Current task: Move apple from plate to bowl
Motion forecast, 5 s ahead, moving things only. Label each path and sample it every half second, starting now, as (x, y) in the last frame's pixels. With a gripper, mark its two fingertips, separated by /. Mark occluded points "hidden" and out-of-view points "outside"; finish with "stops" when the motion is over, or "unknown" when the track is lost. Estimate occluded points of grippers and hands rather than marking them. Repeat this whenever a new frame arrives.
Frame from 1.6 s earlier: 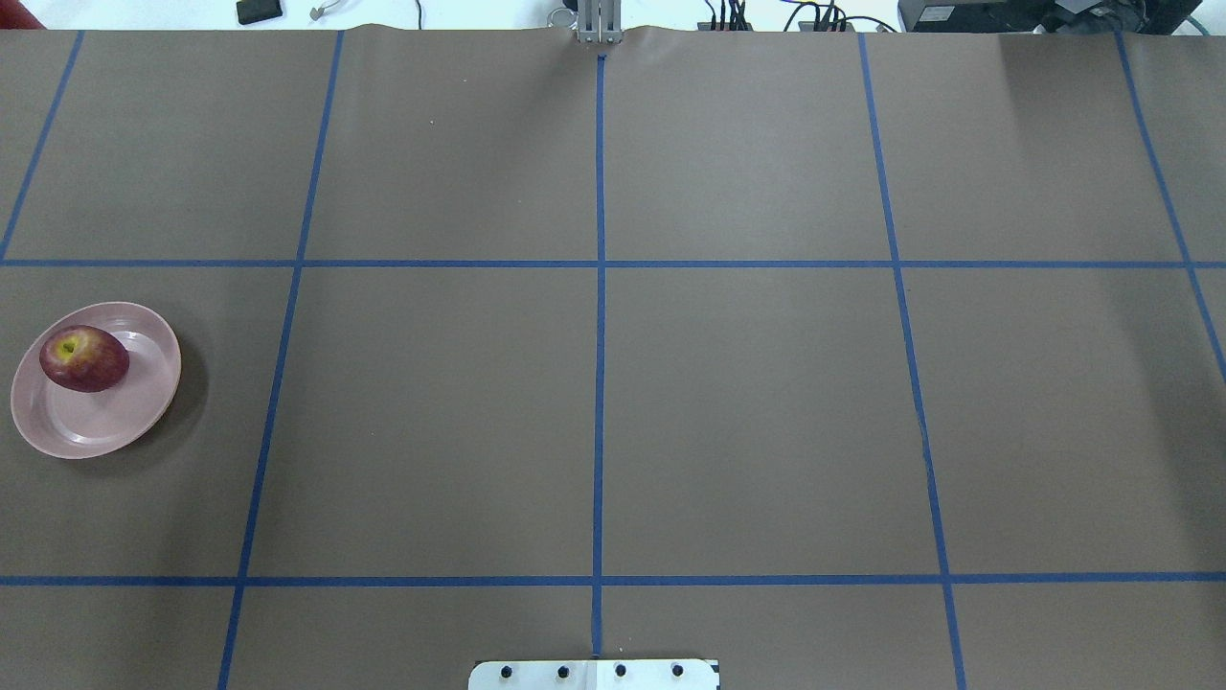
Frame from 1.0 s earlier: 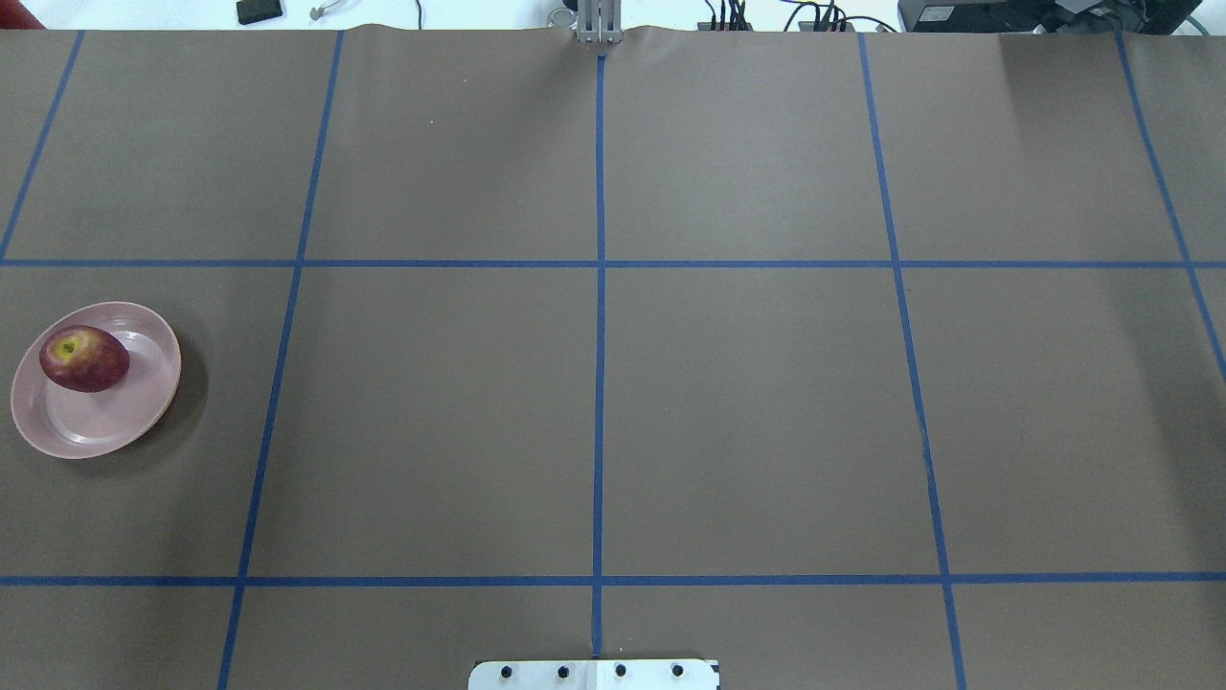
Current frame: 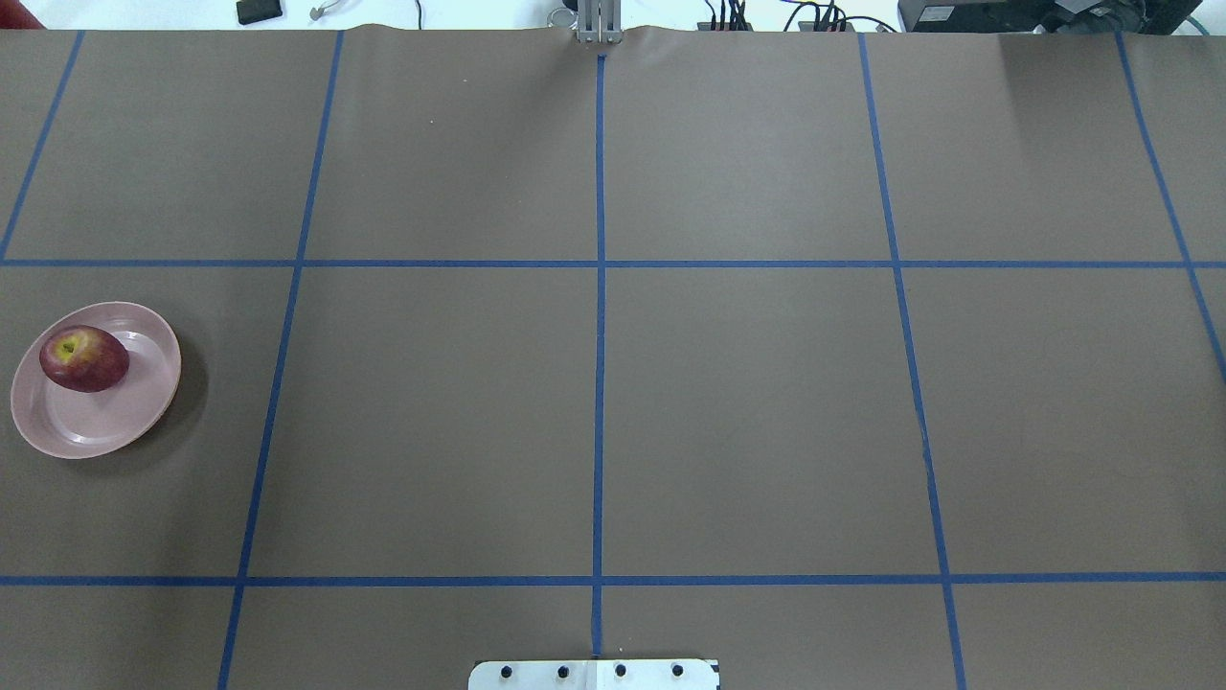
small pink bowl: hidden hidden hidden hidden (1224, 266) (1067, 223) (836, 256) (661, 298) (597, 327) (582, 335) (582, 335)
robot's right gripper: outside outside outside outside outside (1110, 237)/(1113, 238) (878, 260)/(881, 261) (674, 335)/(677, 336) (628, 363)/(630, 365) (625, 331)/(662, 352) (699, 251)/(764, 279)

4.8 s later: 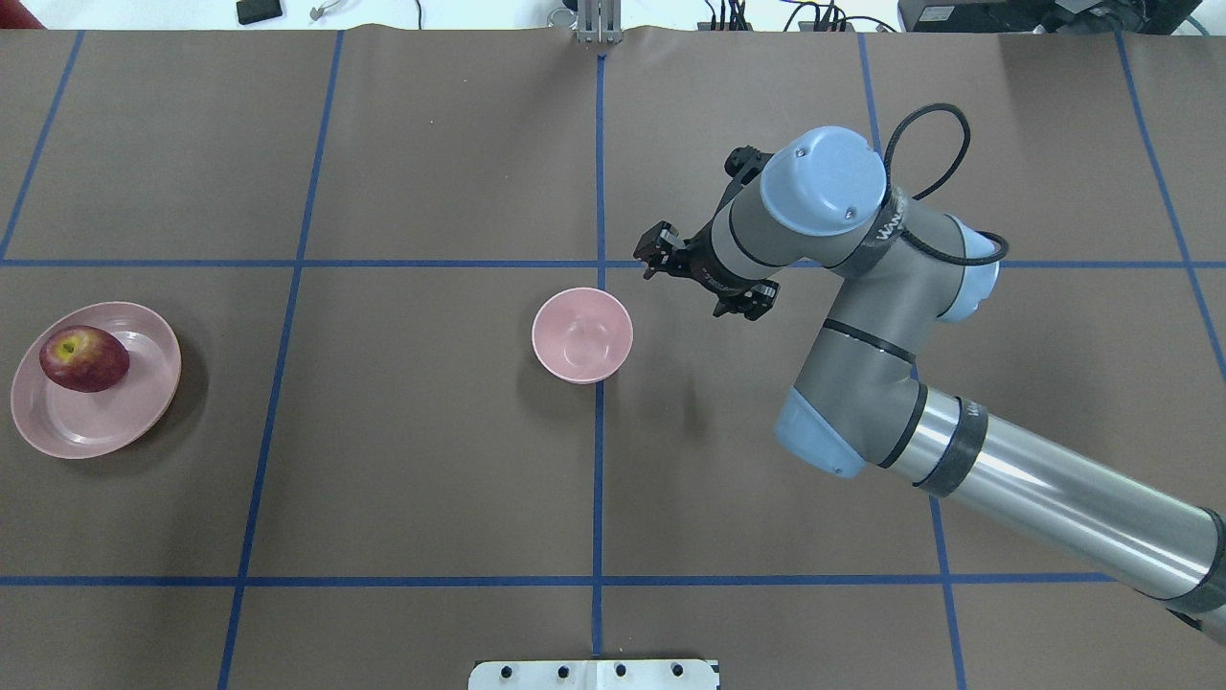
red apple: (84, 358) (84, 358) (84, 358) (84, 358) (84, 358) (84, 358) (84, 358) (84, 358) (98, 346) (218, 325) (373, 301)
robot's left gripper: outside outside outside outside (2, 297)/(62, 317) (31, 314)/(91, 334) (49, 339)/(108, 360) (66, 351)/(122, 371) (87, 345)/(134, 363) (173, 306)/(225, 314) (363, 296)/(421, 296)
robot's right gripper: (653, 278)/(714, 310) (788, 213)/(857, 226) (942, 184)/(1012, 183) (1125, 214)/(1190, 203) outside outside stops

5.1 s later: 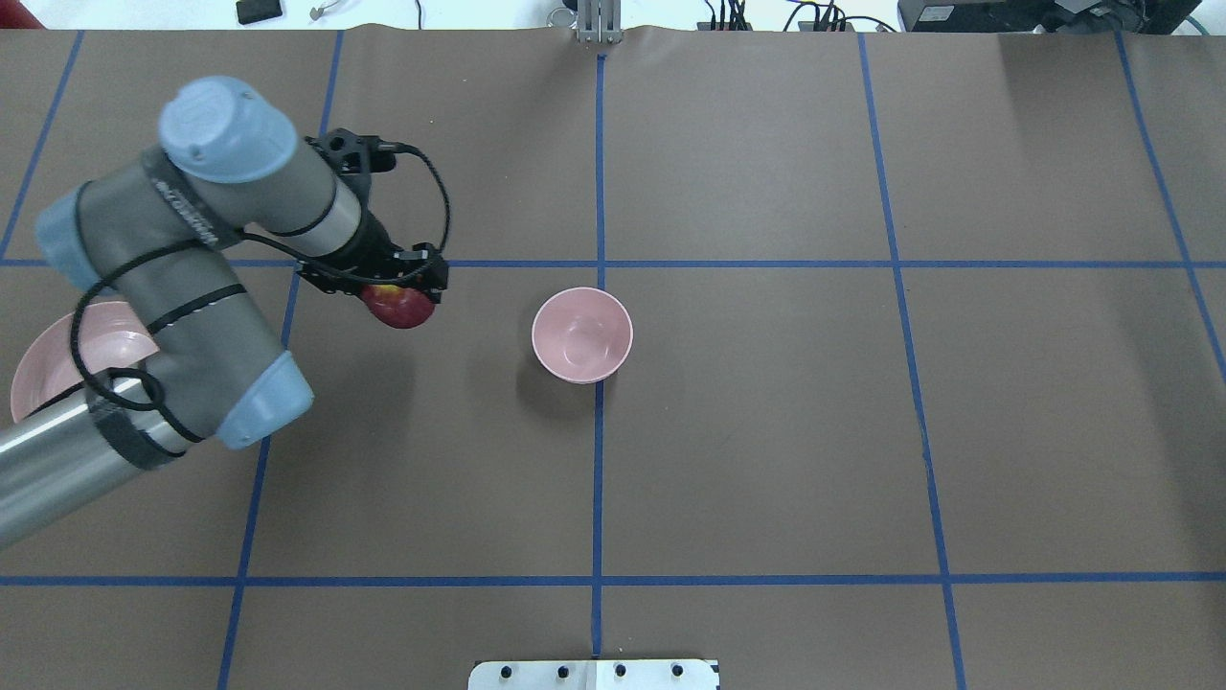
red apple: (398, 297) (483, 315) (568, 334) (588, 341) stops
robot's left gripper: (395, 297)/(454, 295) (524, 310)/(584, 302) (556, 340)/(615, 333) (549, 338)/(620, 330) (549, 334)/(621, 327) (433, 305)/(505, 307) (205, 270)/(276, 286) outside outside outside outside

